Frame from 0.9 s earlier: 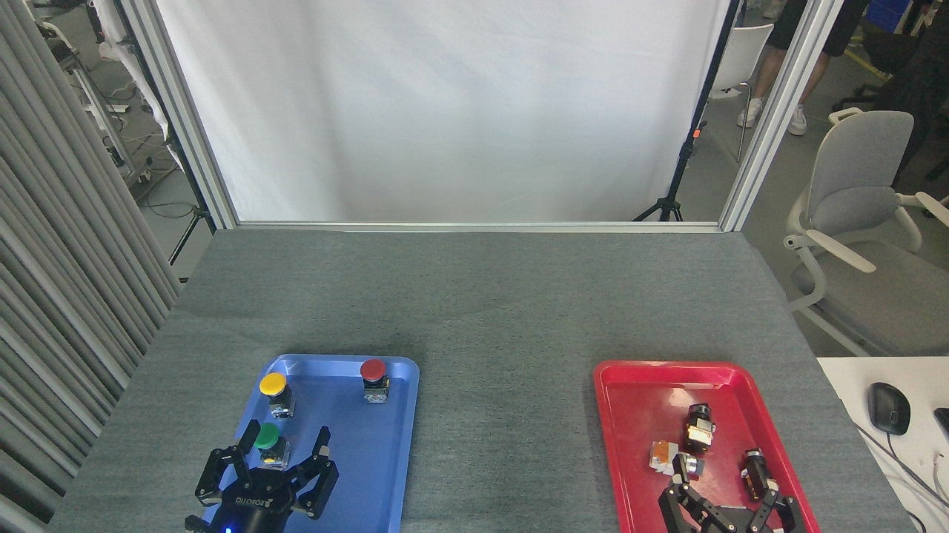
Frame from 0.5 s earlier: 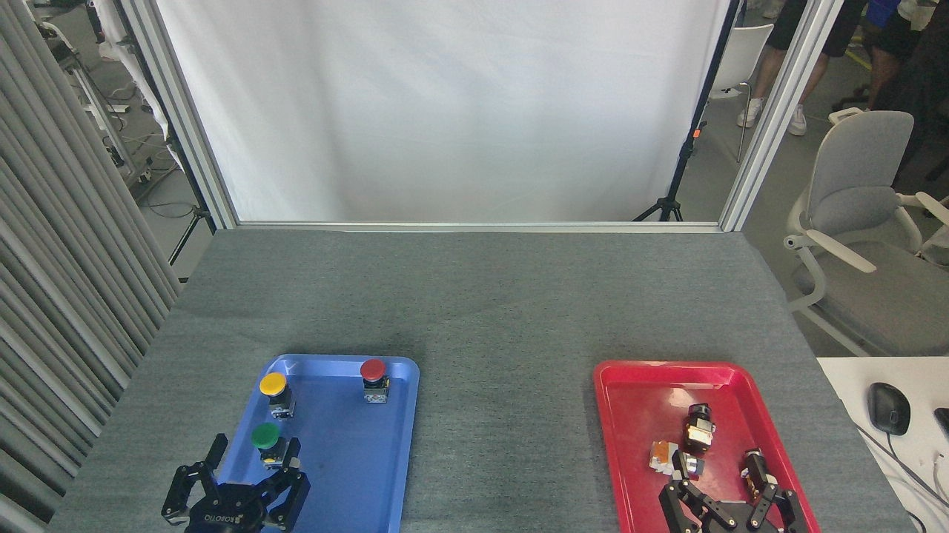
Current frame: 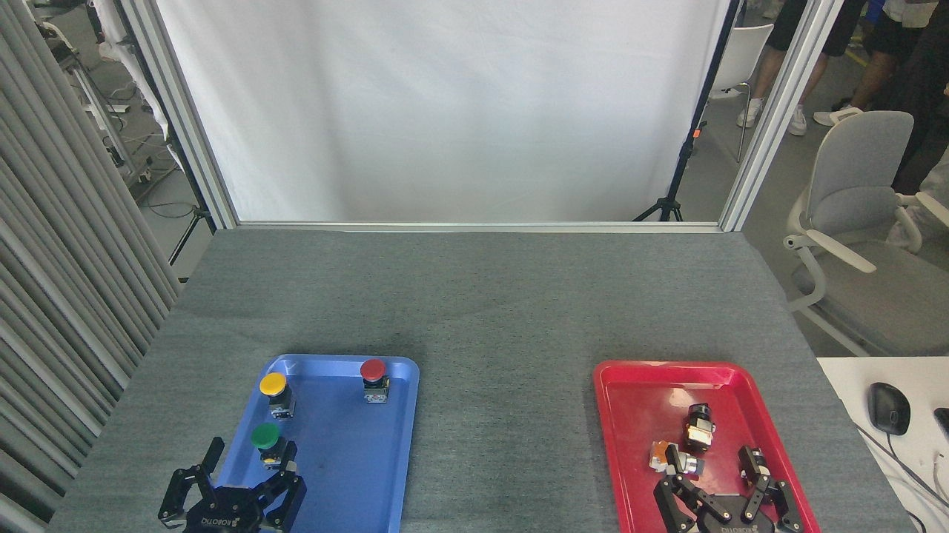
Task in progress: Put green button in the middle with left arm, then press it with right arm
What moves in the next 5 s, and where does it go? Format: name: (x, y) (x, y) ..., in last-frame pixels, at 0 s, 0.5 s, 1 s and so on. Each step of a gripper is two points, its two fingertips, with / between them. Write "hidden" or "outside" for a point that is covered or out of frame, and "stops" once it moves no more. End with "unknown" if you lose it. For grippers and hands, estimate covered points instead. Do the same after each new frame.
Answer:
green push button: (270, 446) (270, 446) (270, 446) (270, 446) (270, 446) (266, 445) (352, 424) (473, 427) (521, 440) (521, 453) (522, 460)
robot's left gripper: (219, 434)/(287, 437) (224, 432)/(290, 436) (224, 440)/(288, 442) (227, 445)/(286, 445) (232, 441)/(286, 440) (253, 435)/(278, 434) (310, 415)/(310, 415) (509, 419)/(509, 419) (514, 420)/(541, 447) (491, 411)/(533, 456) (248, 422)/(312, 434)

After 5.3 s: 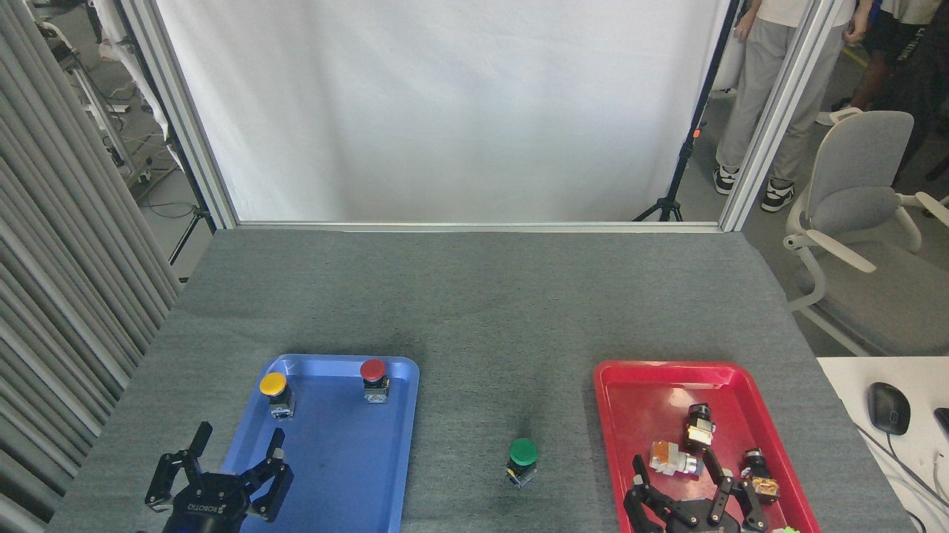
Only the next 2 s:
robot's right gripper: (703, 449)/(640, 455) (573, 428)/(573, 428) (517, 436)/(517, 436) (543, 431)/(501, 445) (649, 416)/(584, 422)

